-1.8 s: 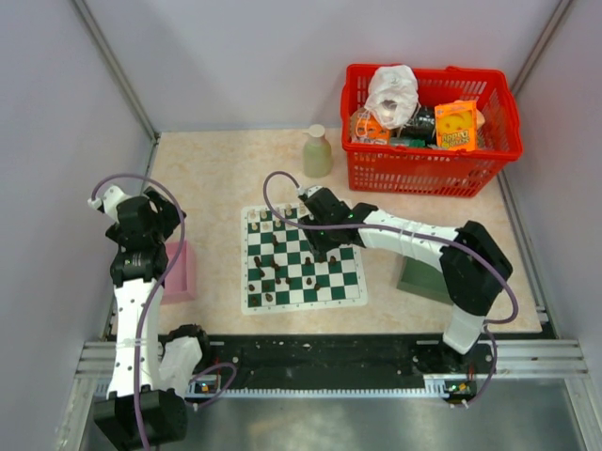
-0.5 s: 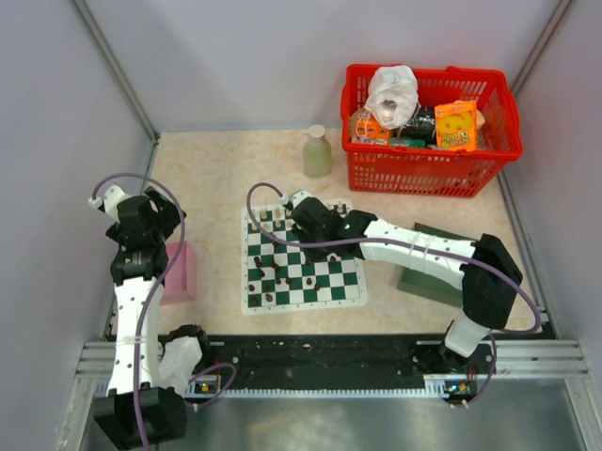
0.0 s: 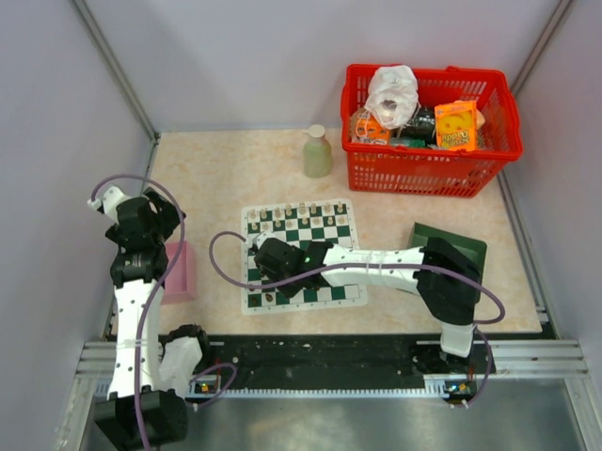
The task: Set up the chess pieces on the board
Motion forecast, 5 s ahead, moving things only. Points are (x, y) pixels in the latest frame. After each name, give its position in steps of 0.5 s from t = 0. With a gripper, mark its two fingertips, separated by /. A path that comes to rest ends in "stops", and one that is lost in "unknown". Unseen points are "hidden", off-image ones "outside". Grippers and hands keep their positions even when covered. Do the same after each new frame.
robot's left gripper: (147, 234)/(171, 208) (148, 235)/(172, 209) (148, 235)/(172, 209) (148, 235)/(172, 209) (148, 235)/(172, 209) (149, 237)/(173, 211) (155, 244)/(175, 216) (153, 249)/(176, 223) stops
robot's right gripper: (283, 290)/(285, 288) (281, 293)/(283, 291) (277, 292)/(280, 290) (277, 293)/(280, 290) (275, 296)/(283, 288) (270, 276)/(287, 261) (290, 248)/(315, 233) (289, 253)/(307, 241) (293, 267)/(304, 259) (284, 277)/(293, 270) (286, 279)/(293, 273)

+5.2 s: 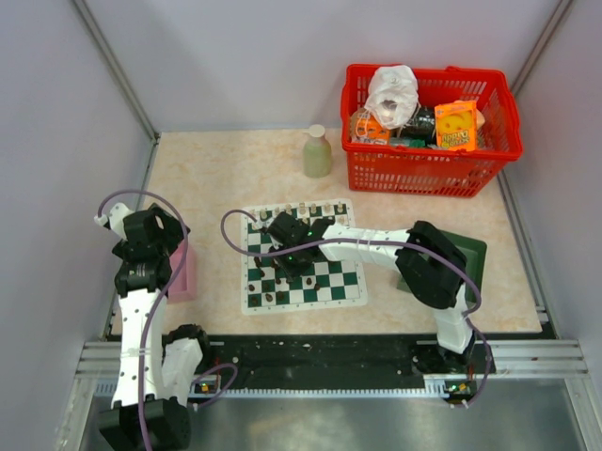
robot's right gripper: (288, 278)/(291, 275) (292, 269)/(294, 267) (290, 268)/(294, 265) (289, 269)/(294, 265) (275, 273)/(281, 268) (274, 279)/(280, 274) (276, 280)/(282, 274) (277, 278)/(279, 275) (277, 277)/(279, 275) (281, 278)/(282, 276) (282, 280)/(284, 278)

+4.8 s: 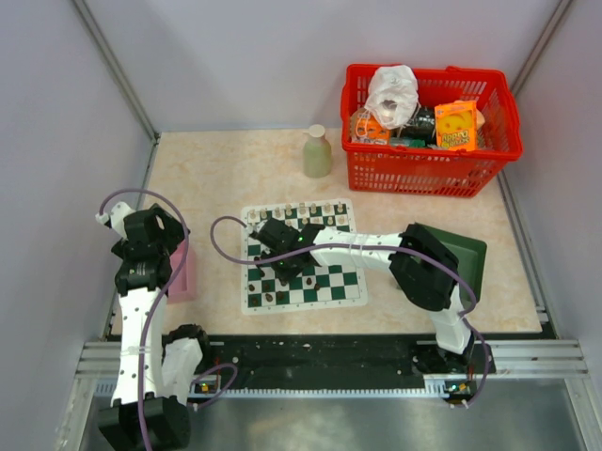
robot's right gripper: (282, 279)/(284, 278) (281, 280)/(284, 279) (279, 283)/(283, 280) (274, 277)/(280, 272) (262, 268)/(268, 263) (258, 272)/(264, 267) stops

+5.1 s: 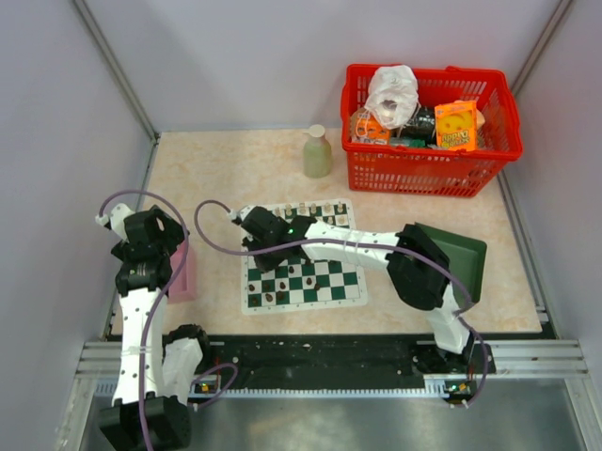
dark chess pawn: (262, 270) hidden hidden hidden (294, 284) stops
robot's right gripper: (261, 267)/(262, 265) (288, 270)/(290, 268) (291, 276)/(293, 275) (293, 278)/(295, 277) (290, 280)/(296, 276) (258, 257)/(271, 248) (248, 264)/(261, 252) (248, 267)/(260, 255) (249, 265)/(258, 257) (250, 263)/(258, 255) (254, 262)/(257, 259)

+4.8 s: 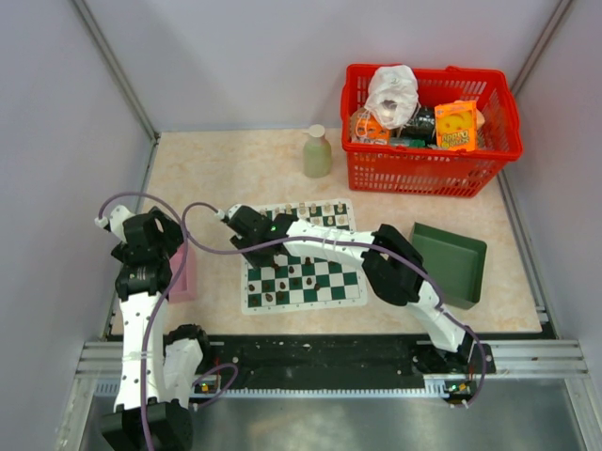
robot's right gripper: (252, 263)/(258, 257) (255, 260)/(257, 258) (277, 248)/(280, 246) (300, 278)/(303, 275) (293, 288)/(296, 286) (294, 290)/(297, 288) (293, 292)/(296, 289) (291, 295)/(303, 285) (263, 244)/(278, 233) (265, 242)/(280, 232) (268, 238)/(278, 231)

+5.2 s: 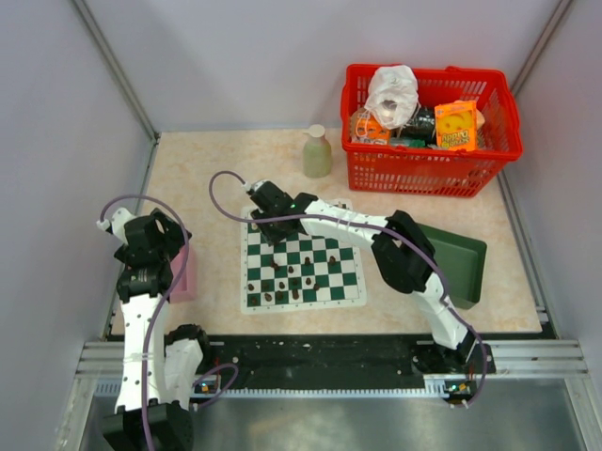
tall dark chess piece: (275, 241) hidden hidden hidden hidden hidden hidden hidden hidden (309, 293) (309, 293)
robot's right gripper: (269, 240)/(278, 234) (270, 238)/(275, 235) (271, 235)/(274, 233) (293, 236)/(296, 235) (307, 282)/(310, 281) (306, 288)/(309, 286) (309, 290)/(311, 289) (308, 289)/(311, 288) (306, 291)/(312, 287) (306, 286)/(318, 279) (315, 279)/(325, 274)

